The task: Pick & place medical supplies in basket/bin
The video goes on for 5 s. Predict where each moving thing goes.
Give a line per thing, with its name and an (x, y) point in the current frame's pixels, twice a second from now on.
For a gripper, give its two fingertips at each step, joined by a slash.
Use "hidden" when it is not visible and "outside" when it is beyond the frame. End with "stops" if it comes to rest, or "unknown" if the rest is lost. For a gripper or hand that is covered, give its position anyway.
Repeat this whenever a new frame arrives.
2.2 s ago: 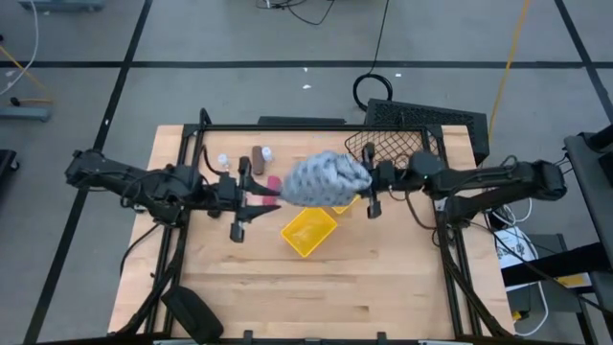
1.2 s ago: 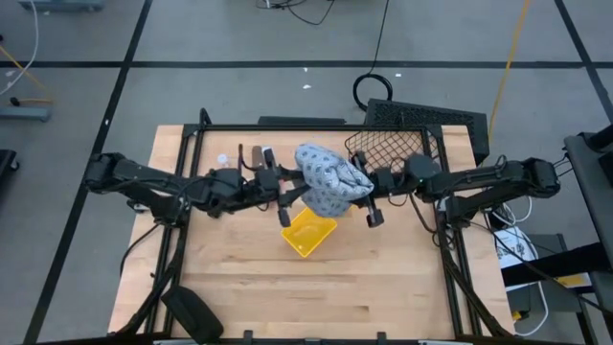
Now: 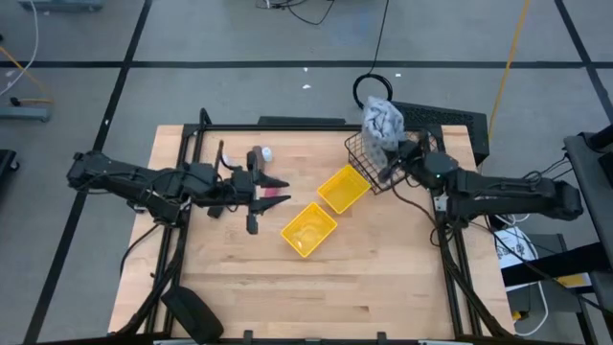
blue patterned cloth cap: (382, 129) (382, 138) (382, 146) (379, 152) (373, 155) (368, 156) (367, 155) (368, 153) (369, 150) (374, 153) (381, 159)
robot's right gripper: (382, 139)/(384, 137) (385, 150)/(387, 149) (382, 154)/(388, 149) (380, 155)/(391, 146) (376, 152)/(387, 143) (370, 157)/(378, 146) (360, 170)/(366, 157) (361, 161)/(368, 152) (369, 155)/(376, 146) (367, 150)/(374, 142) (360, 142)/(360, 142)

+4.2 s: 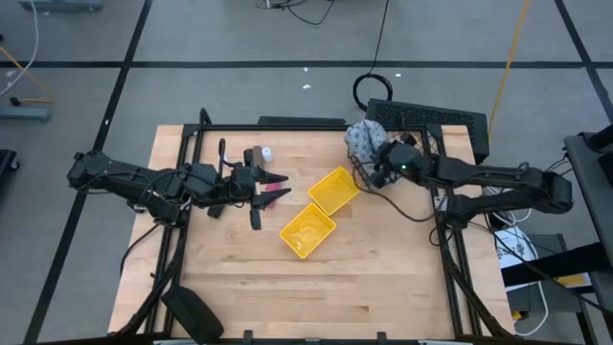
blue patterned cloth cap: (370, 149) (377, 155) (384, 161) (392, 167) (394, 165) (394, 163) (391, 160) (388, 157) (384, 153) stops
robot's right gripper: (371, 153)/(378, 144) (365, 144)/(371, 136) (365, 146)/(366, 145) (377, 157)/(377, 157) (377, 151)/(378, 150) (390, 186)/(390, 185) (427, 187)/(427, 187) (424, 178)/(424, 178) (415, 170)/(415, 169) (409, 161)/(409, 161) (372, 180)/(372, 180)

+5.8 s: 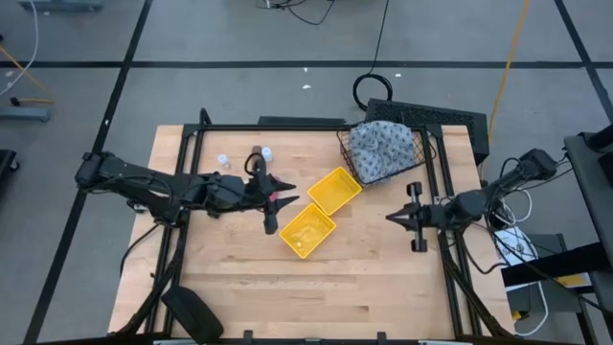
robot's left gripper: (299, 187)/(301, 196) (299, 186)/(302, 195) (299, 186)/(302, 194) (297, 179)/(300, 188) (267, 145)/(273, 149) (258, 143)/(272, 148) (263, 150)/(277, 154) (261, 148)/(274, 153) (265, 152)/(273, 154) (267, 151)/(274, 154) (292, 145)/(298, 149)
robot's right gripper: (390, 215)/(390, 215) (396, 231)/(396, 231) (396, 242)/(396, 242) stops

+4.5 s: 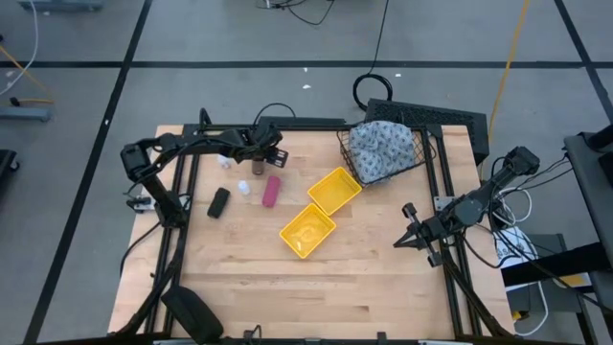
robot's left gripper: (267, 151)/(274, 154) (292, 145)/(298, 149) (317, 155)/(322, 162) (333, 172)/(337, 180) (331, 173)/(336, 179) (332, 174)/(337, 181) (321, 187)/(325, 194) (320, 188)/(325, 194) (319, 191)/(324, 198) (318, 191)/(325, 200) (319, 186)/(327, 196)

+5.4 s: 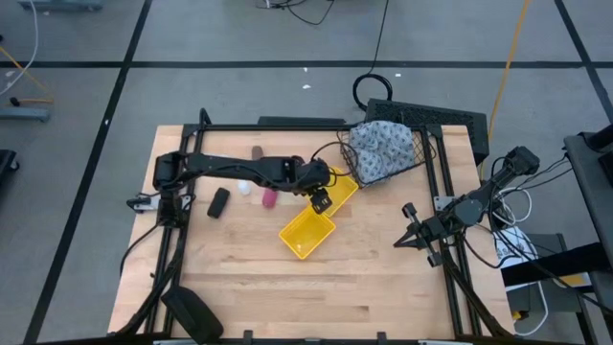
robot's left gripper: (319, 180)/(327, 191) (297, 163)/(306, 175) (256, 157)/(268, 165) (217, 174)/(231, 175) (209, 170)/(222, 168) (214, 160)/(227, 158) (215, 159)/(228, 158) (217, 161)/(230, 160) (223, 161)/(236, 160) stops

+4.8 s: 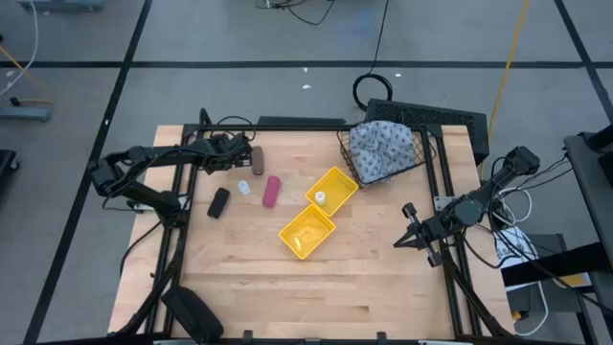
robot's left gripper: (223, 160)/(236, 159) (224, 160)/(234, 159) (228, 160)/(236, 159) (258, 154)/(265, 155) (297, 161)/(302, 165) (335, 180)/(339, 188) (336, 185)/(341, 192) (332, 180)/(338, 187) (330, 179)/(336, 185) (327, 180)/(333, 186) (328, 183)/(333, 190)

